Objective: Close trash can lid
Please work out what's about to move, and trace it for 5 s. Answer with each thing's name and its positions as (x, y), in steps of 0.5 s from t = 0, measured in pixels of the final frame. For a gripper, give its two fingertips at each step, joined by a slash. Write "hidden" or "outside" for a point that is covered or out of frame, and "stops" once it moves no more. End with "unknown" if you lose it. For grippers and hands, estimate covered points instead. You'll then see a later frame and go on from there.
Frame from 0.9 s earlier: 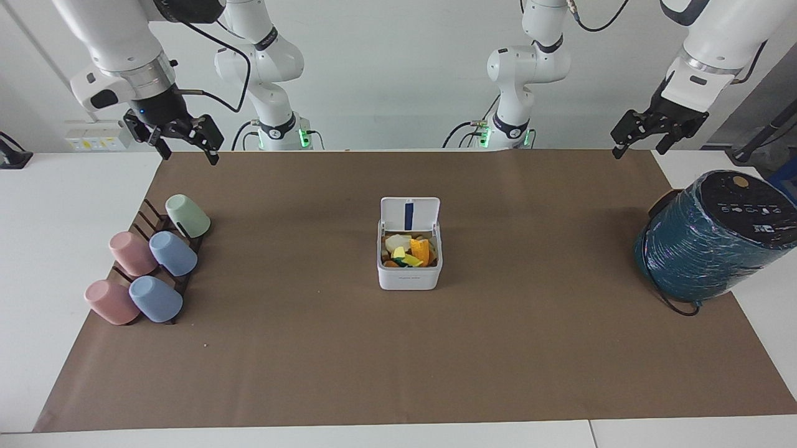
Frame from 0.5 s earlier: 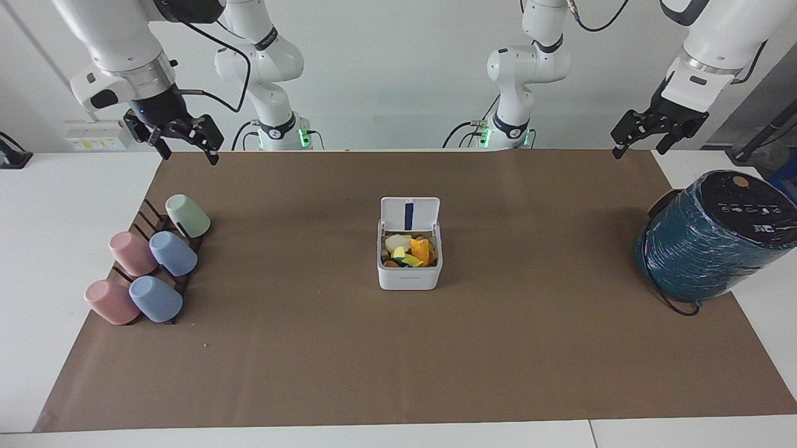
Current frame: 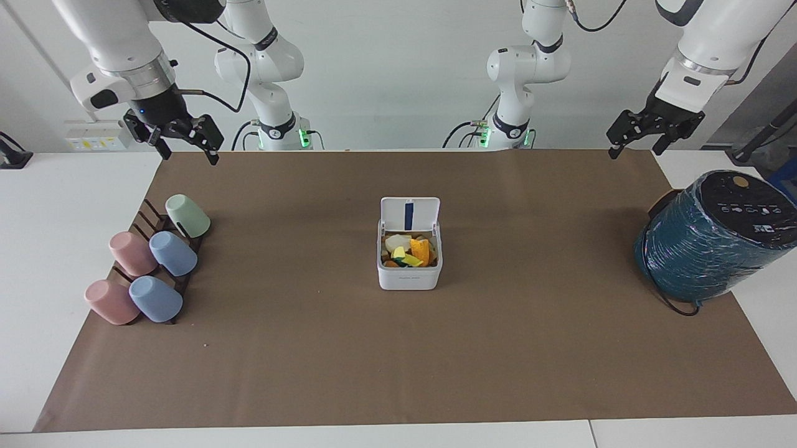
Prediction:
white trash can lid: (410, 214) (410, 214) (410, 214) (410, 214) (410, 214) (410, 214) (410, 221) (410, 231) (410, 240) stops
right gripper: (613, 157)/(656, 153) (599, 157)/(643, 154) (572, 158)/(618, 158) (513, 162)/(547, 165) (447, 171)/(455, 173) (419, 190)/(423, 190) (417, 215)/(421, 215) (418, 241)/(422, 241) (414, 261)/(418, 261) (413, 268)/(416, 268) (412, 270)/(416, 270)

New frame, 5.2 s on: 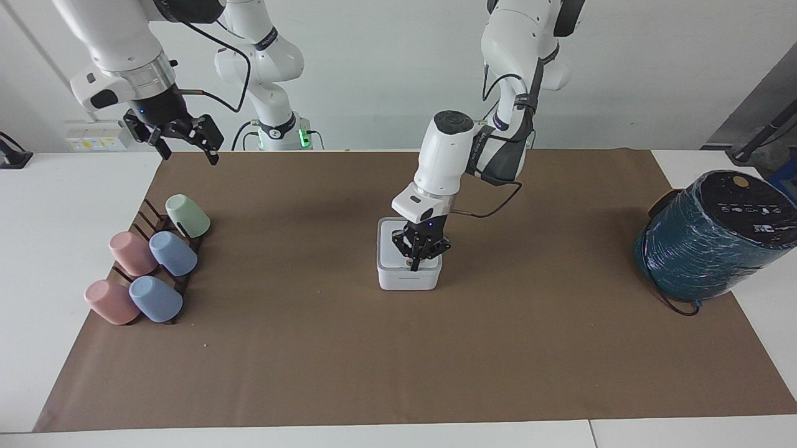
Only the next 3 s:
right gripper: (412, 270)/(416, 270) (418, 253)/(423, 253) (440, 240)/(447, 240) (495, 225)/(522, 224) (554, 211)/(601, 208) (601, 187)/(649, 185) (626, 173)/(675, 170)

